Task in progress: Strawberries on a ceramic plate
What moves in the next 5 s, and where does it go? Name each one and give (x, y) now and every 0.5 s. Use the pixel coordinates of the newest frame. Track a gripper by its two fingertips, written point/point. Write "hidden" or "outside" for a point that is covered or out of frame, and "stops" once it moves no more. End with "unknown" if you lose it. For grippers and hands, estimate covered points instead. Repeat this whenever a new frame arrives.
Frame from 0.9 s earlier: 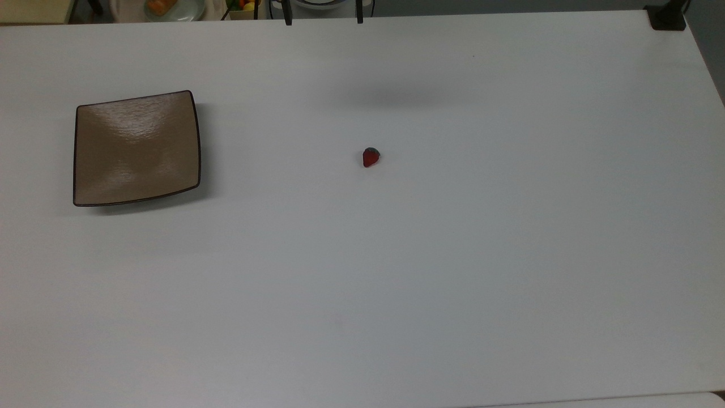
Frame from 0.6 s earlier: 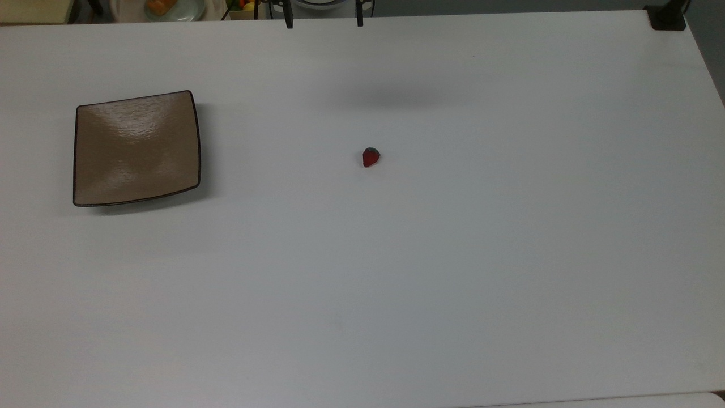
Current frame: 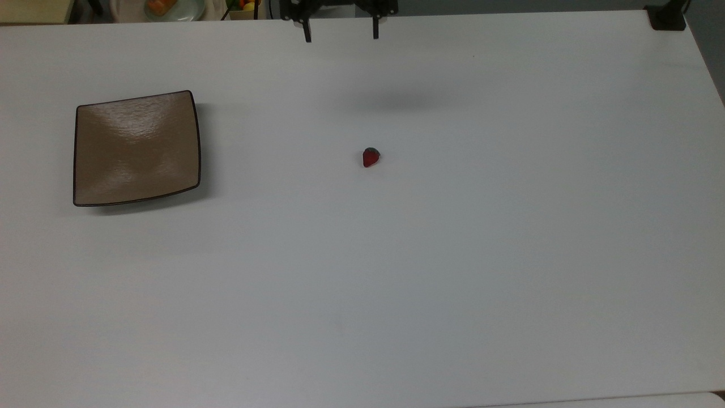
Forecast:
red strawberry: (370, 156) (370, 156) (370, 156) (370, 156) (370, 156) (370, 156) (370, 156) (370, 156) (370, 157) (367, 149) (353, 103)
gripper: (311, 38)/(372, 35) (333, 67)/(391, 62) (347, 87)/(402, 79) (352, 116)/(404, 109) (351, 142)/(399, 135) (348, 159)/(394, 151) (349, 167)/(393, 159) (352, 170)/(388, 163) (362, 171)/(377, 168) (362, 165)/(377, 162) (345, 115)/(363, 113)

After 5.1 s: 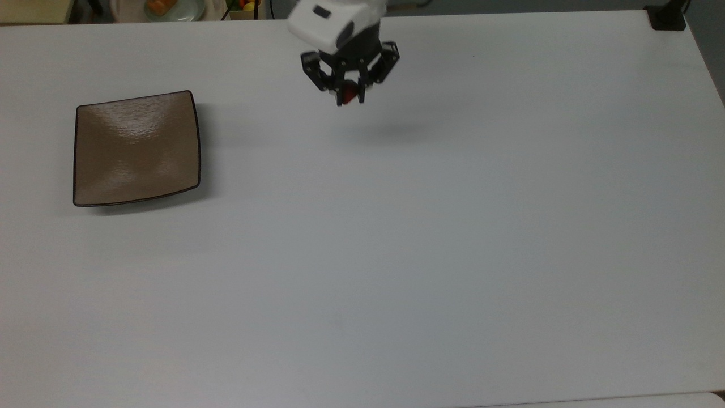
red strawberry: (349, 92) (303, 56) (233, 61) (172, 87) (140, 124) (132, 147) (137, 153) stops
gripper: (339, 101)/(358, 99) (296, 66)/(317, 63) (224, 71)/(244, 66) (163, 101)/(183, 94) (130, 141)/(148, 136) (125, 160)/(142, 155) (127, 164)/(152, 156) (97, 156)/(151, 142) (119, 80)/(180, 68) (185, 9)/(249, 3) (269, 9)/(333, 9)

